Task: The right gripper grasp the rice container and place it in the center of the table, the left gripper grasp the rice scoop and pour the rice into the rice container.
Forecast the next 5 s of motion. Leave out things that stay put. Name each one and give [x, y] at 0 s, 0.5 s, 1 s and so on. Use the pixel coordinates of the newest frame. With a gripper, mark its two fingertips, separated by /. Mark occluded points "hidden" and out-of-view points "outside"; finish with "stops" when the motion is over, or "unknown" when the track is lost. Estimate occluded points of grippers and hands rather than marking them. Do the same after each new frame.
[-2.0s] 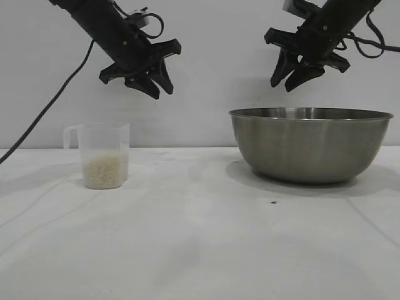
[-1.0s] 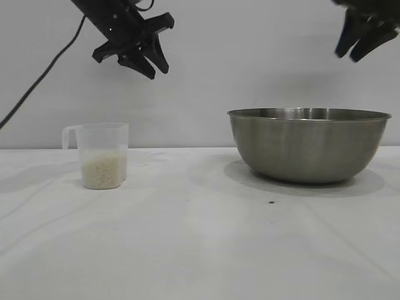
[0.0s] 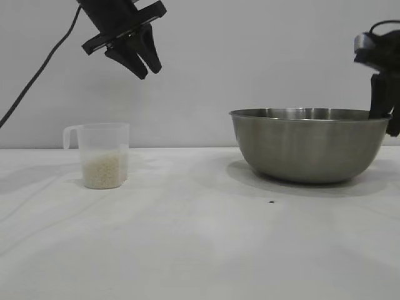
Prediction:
stainless steel bowl: [310, 145] [273, 156] [242, 168] [238, 172] stops
left gripper: [143, 78]/[157, 72] [143, 78]/[157, 72] [143, 79]/[157, 73] [143, 67]/[157, 61] [141, 27]/[155, 19] [136, 24]/[150, 17] [106, 27]/[122, 25] [84, 2]/[100, 2] [58, 17]/[78, 15] [34, 57]/[57, 57] [23, 93]/[46, 93]
right gripper: [373, 129]/[393, 136] [324, 142]/[341, 145] [292, 153]/[309, 155] [269, 82]/[293, 89] outside outside outside outside outside outside outside

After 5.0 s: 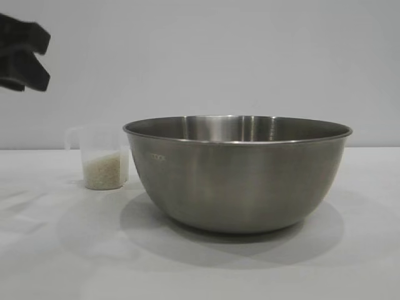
clear plastic measuring cup: [102, 155] [102, 155] [102, 155] [102, 155] [105, 147] [121, 87] [171, 69] [190, 67] [196, 45] [205, 53] [136, 55]
left gripper: [22, 89]/[45, 89] [37, 132]/[60, 130] [53, 163]/[67, 155] [73, 161]/[87, 153] [87, 137]/[104, 137] [108, 60]/[119, 54] [193, 38]/[196, 29] [223, 41]/[228, 32] [232, 17]/[238, 8] [236, 21]/[239, 12] [130, 38]/[138, 26]

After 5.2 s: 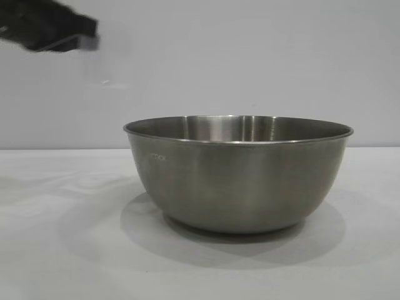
clear plastic measuring cup: [107, 55] [76, 161] stops
left gripper: [88, 43]/[97, 31] [55, 145]/[67, 140] [52, 163]/[64, 157] outside outside outside outside outside outside outside outside

